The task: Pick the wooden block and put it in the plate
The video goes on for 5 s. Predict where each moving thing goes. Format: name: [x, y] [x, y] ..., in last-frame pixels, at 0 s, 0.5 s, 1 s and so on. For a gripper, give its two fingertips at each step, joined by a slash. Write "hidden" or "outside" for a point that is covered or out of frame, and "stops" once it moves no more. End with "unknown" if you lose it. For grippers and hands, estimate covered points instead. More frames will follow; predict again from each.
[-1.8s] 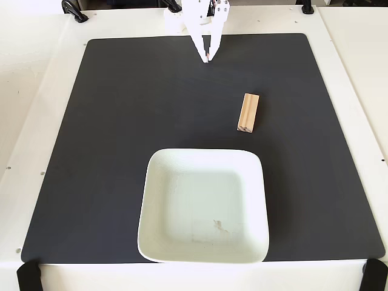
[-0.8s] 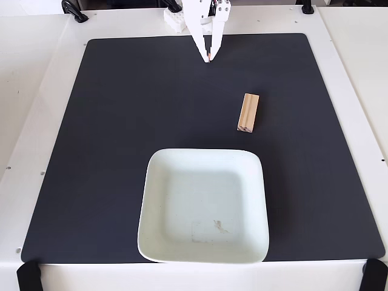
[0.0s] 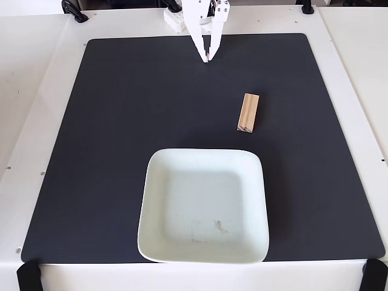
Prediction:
wooden block: [248, 113] [248, 113] [248, 113] [248, 113] [248, 113] [248, 113] [248, 111] [247, 108] [246, 104] [237, 105] [217, 114]
white robot gripper: [206, 62]/[210, 60] [208, 18]/[212, 16] [249, 45]/[255, 44] [243, 73]/[263, 74] [238, 101]/[271, 105] [237, 108]/[269, 112] [236, 111]/[266, 115] [236, 108]/[262, 111] [235, 105]/[258, 107] [226, 108]/[249, 109] [204, 119]/[232, 120]

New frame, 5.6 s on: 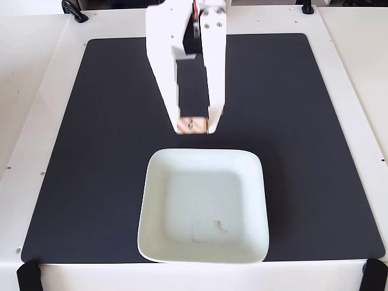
wooden block: [192, 125] [204, 167] [211, 181] [216, 197] [217, 201] stops
white robot gripper: [178, 132]/[211, 133] [191, 171]/[219, 171] [195, 178]/[230, 177] [197, 178]/[227, 178] [203, 133]/[220, 132] [209, 85]/[214, 82] [210, 69]/[215, 67] [210, 60]/[215, 58] [207, 61]/[212, 59] [204, 62]/[209, 60] [203, 62]/[208, 61]

